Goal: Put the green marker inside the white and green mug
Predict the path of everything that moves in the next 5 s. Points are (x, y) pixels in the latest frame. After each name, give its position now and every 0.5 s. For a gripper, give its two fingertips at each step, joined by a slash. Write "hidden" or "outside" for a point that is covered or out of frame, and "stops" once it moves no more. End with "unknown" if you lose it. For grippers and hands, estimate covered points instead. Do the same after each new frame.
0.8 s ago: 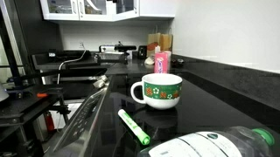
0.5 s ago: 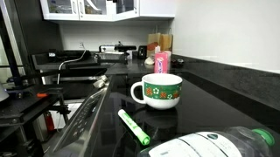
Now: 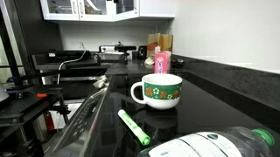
green marker: (134, 127) (134, 127) (134, 127) (134, 127) (134, 127) (134, 127) (135, 127) (140, 125) (145, 123) (151, 119) (157, 92)
gripper: (111, 0)/(117, 2) (120, 8)/(135, 10) (113, 35)/(143, 33) (105, 66)/(141, 62) (110, 91)/(144, 87) (117, 104)/(151, 99) (116, 124)/(152, 119) (131, 129)/(156, 123) (141, 129)/(149, 126) (144, 128)/(153, 125) (152, 102)/(162, 100)

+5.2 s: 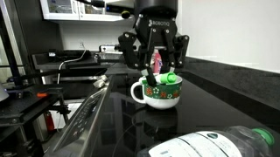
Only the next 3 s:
green marker: (158, 79) (168, 51) (165, 50) (165, 59) (170, 71) (170, 76) (168, 86)
gripper: (152, 89)/(162, 87) (165, 58)/(173, 57) (164, 55)/(171, 55) (161, 62)/(168, 62) (168, 76)/(176, 76) (166, 78)/(173, 78) (162, 60)/(184, 60)

